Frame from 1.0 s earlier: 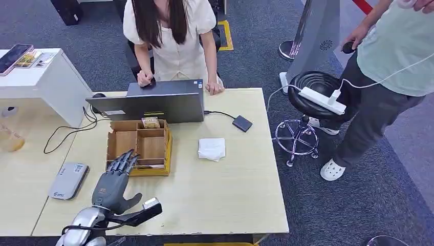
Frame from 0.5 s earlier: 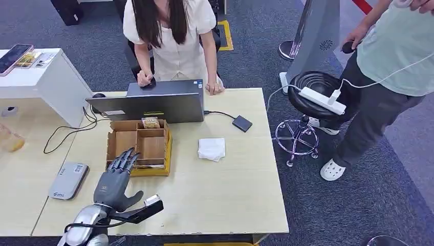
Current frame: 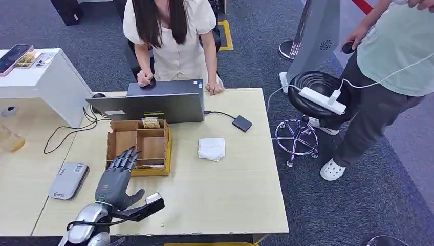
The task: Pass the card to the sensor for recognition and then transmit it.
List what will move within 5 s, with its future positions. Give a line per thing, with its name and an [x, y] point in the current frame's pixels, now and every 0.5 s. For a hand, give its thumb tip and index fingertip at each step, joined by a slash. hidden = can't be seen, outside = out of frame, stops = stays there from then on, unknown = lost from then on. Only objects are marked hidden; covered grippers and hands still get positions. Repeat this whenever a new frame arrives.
small yellow printed card: hidden hidden hidden hidden hidden hidden hidden hidden hidden [133, 160] [117, 137]
grey robot hand: [142, 191]/[140, 152] [144, 189]/[140, 150] [145, 187]/[140, 148] [147, 185]/[141, 146] [149, 182]/[142, 143] [150, 178]/[144, 143] [149, 174]/[146, 148] [148, 173]/[147, 158] [146, 169]/[147, 166] [139, 159]/[140, 157] [121, 137]/[119, 133]
seated woman's left hand (as seen in image): [151, 77]/[148, 82] [151, 77]/[148, 82] [151, 77]/[148, 82] [151, 77]/[148, 82] [151, 77]/[148, 82] [150, 78]/[147, 83] [150, 77]/[147, 82] [155, 71]/[152, 77] [156, 60]/[153, 65] [153, 50]/[150, 56] [148, 53]/[146, 59]
seated woman's right hand (as seen in image): [207, 88]/[212, 94] [207, 88]/[212, 94] [207, 88]/[212, 94] [207, 88]/[212, 94] [207, 88]/[212, 94] [213, 90]/[219, 95] [225, 93]/[233, 99] [228, 98]/[238, 104] [229, 99]/[240, 105] [228, 97]/[239, 104] [227, 95]/[237, 101]
standing person's right hand (as seen in image): [406, 1]/[410, 5] [405, 0]/[409, 4] [404, 0]/[408, 2] [400, 0]/[402, 3] [394, 0]/[396, 4] [391, 0]/[393, 5] [389, 1]/[392, 6] [390, 1]/[392, 7] [391, 1]/[393, 7] [392, 1]/[395, 5] outside

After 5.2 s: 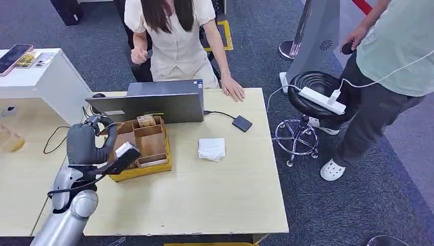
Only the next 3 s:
small yellow printed card: [111, 127] [98, 85] [101, 66] [111, 53] [129, 45] [171, 58] [183, 60]
grey robot hand: [113, 128]/[111, 124] [100, 85]/[96, 79] [103, 65]/[99, 60] [111, 68]/[87, 43] [117, 75]/[73, 29] [101, 81]/[61, 33] [50, 86]/[17, 42]
seated woman's left hand (as seen in image): [146, 54]/[144, 60] [112, 63]/[117, 72] [106, 60]/[111, 70] [111, 53]/[116, 57] [123, 48]/[129, 48] [161, 57]/[163, 63] [160, 69]/[161, 75]
seated woman's right hand (as seen in image): [227, 94]/[237, 101] [227, 94]/[237, 101] [227, 94]/[237, 101] [227, 94]/[237, 101] [216, 85]/[224, 93] [178, 49]/[176, 61] [188, 55]/[184, 60]

